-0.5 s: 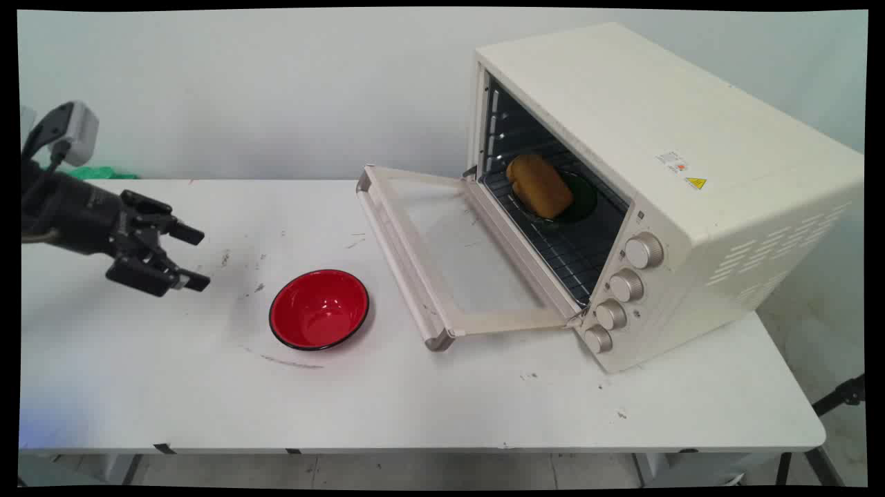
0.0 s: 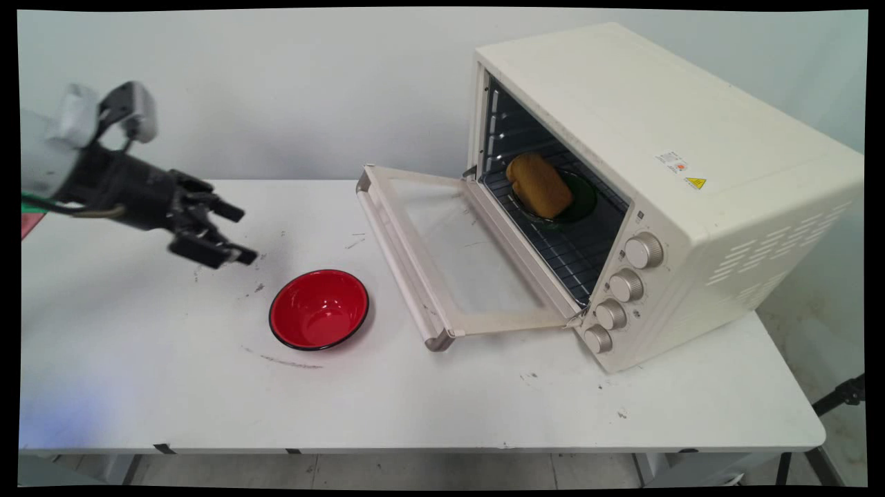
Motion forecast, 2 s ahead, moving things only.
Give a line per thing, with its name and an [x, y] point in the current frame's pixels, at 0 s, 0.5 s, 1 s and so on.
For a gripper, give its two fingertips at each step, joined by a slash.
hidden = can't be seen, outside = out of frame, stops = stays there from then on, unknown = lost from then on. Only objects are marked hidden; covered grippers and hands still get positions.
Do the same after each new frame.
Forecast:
black robot gripper: [254, 258]/[242, 215] [314, 250]/[298, 210] [353, 251]/[345, 234] [373, 246]/[369, 240] [391, 221]/[387, 215]

